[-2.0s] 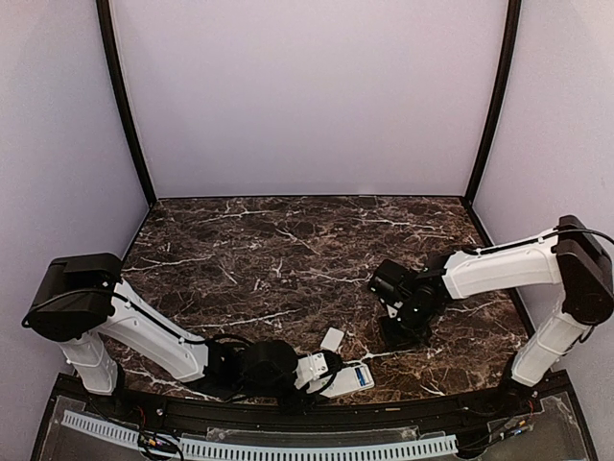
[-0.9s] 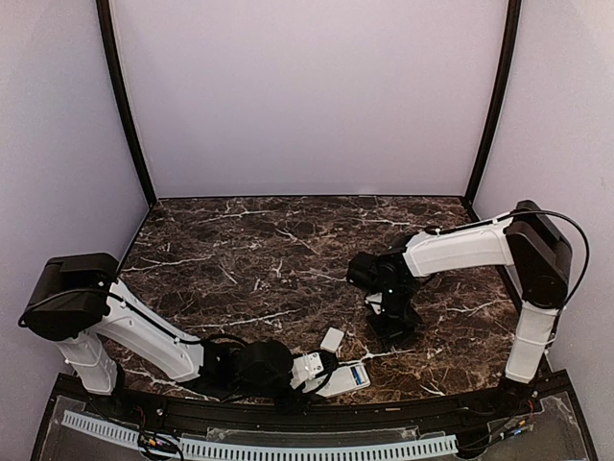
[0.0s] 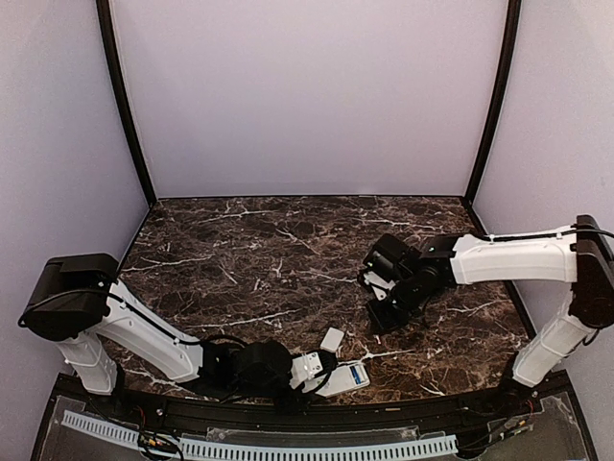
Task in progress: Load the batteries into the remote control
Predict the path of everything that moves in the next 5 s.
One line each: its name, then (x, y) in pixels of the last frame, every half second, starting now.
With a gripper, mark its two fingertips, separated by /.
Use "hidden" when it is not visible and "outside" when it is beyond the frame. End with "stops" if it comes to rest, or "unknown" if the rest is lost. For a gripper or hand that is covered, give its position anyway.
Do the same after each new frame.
small battery: (377, 337) (366, 351) (358, 364) (359, 367) stops
robot's right gripper: (373, 331)/(375, 330) (357, 358)/(359, 358) (354, 352)/(356, 351) (357, 359)/(359, 358) (357, 365)/(359, 364) (360, 370)/(360, 370) (365, 369)/(366, 368) (351, 352)/(356, 350) (351, 357)/(355, 355) stops

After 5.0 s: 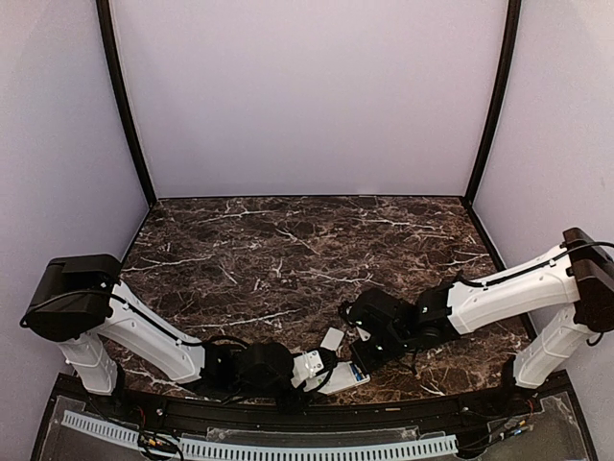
small battery: (360, 370) (360, 370) (361, 370) hidden hidden hidden hidden hidden (383, 362) (385, 366) (380, 367)
robot's right gripper: (352, 361)/(355, 359) (352, 361)/(356, 358) (362, 370)/(365, 369) (358, 375)/(358, 375) (360, 372)/(361, 371) (364, 373)/(371, 371) (364, 376)/(368, 374) (365, 374)/(368, 372) (383, 363)/(386, 362) (384, 370)/(393, 368) (373, 364)/(383, 360)

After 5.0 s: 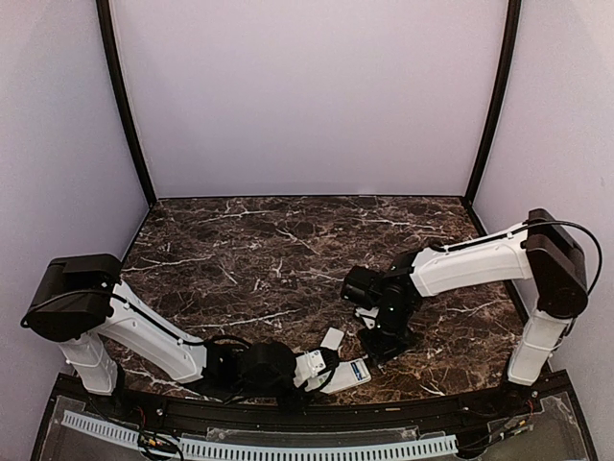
small battery: (380, 367) (380, 364) (374, 363) (365, 362) (362, 360) (361, 358) (361, 363) (362, 366) stops
robot's right gripper: (373, 364)/(383, 360) (373, 360)/(379, 357) (376, 358)/(377, 357) (360, 341)/(362, 340) (359, 349)/(360, 348) (356, 344)/(358, 344) (357, 352)/(358, 351) (360, 357)/(361, 356) (357, 359)/(358, 358) stops

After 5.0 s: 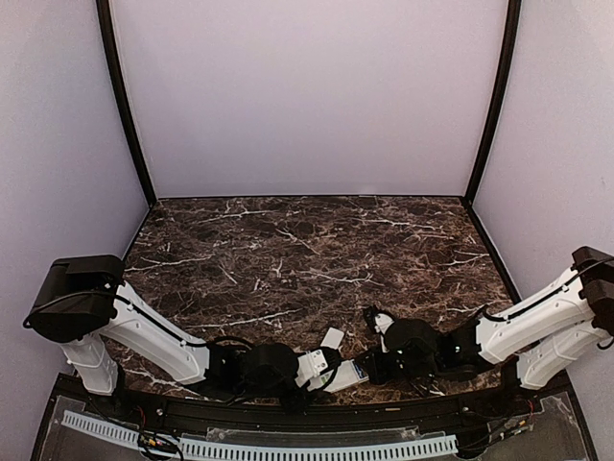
small battery: (365, 368) (365, 368) hidden hidden hidden hidden hidden hidden hidden (352, 347) (355, 351)
robot's right gripper: (357, 362)/(359, 362) (360, 367)/(363, 366) (357, 367)/(360, 366) (370, 354)/(373, 353) (392, 347)/(394, 347) (376, 345)/(388, 343) (380, 343)/(387, 341) (383, 342)/(386, 341) (355, 328)/(357, 327) (348, 337)/(350, 336) (350, 337)/(352, 336)

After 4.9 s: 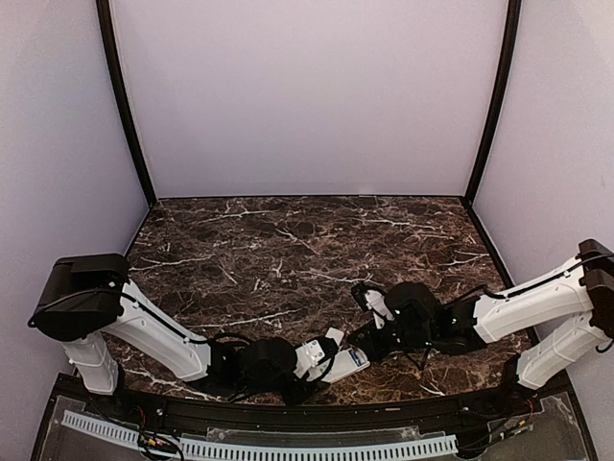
small battery: (353, 351) (360, 353) (363, 354) (364, 355) (365, 355) (362, 355) (357, 354) (352, 350) stops
robot's right gripper: (349, 338)/(351, 337) (355, 342)/(357, 341) (358, 343)/(360, 342) (358, 348)/(359, 347) (358, 352)/(360, 351) (357, 353)/(359, 352) (358, 354)/(359, 354) (357, 344)/(358, 343) (345, 348)/(345, 348) (346, 345)/(346, 345) (347, 343)/(347, 343)

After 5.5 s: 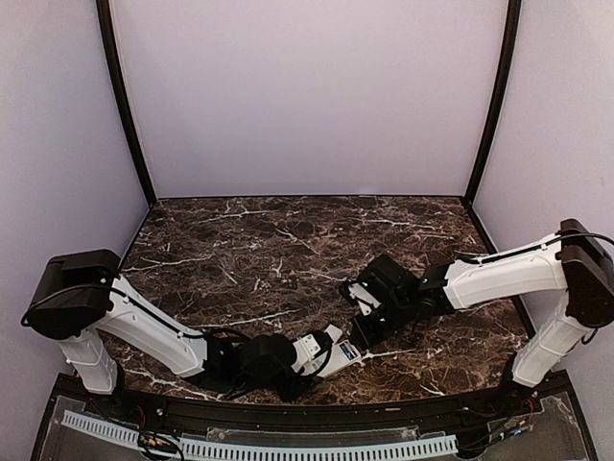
white battery cover: (330, 335) (329, 336) (327, 338) hidden hidden hidden hidden (320, 280) (309, 264) (301, 258) (296, 256)
robot's left gripper: (305, 359)/(318, 380) (292, 361)/(305, 385) (271, 358)/(287, 392) (242, 328)/(265, 361) (233, 316)/(263, 344) (233, 311)/(264, 336) (235, 313)/(265, 339) (255, 280)/(283, 301) (280, 239)/(302, 242) (293, 251)/(305, 252) (297, 251)/(298, 251)
robot's right gripper: (350, 340)/(351, 340) (335, 330)/(352, 320) (319, 342)/(347, 321) (320, 342)/(342, 324) (318, 341)/(335, 326) (323, 343)/(340, 328) (325, 342)/(340, 329) (318, 305)/(330, 287) (301, 277)/(312, 254) (293, 270)/(303, 248) (288, 265)/(297, 244)

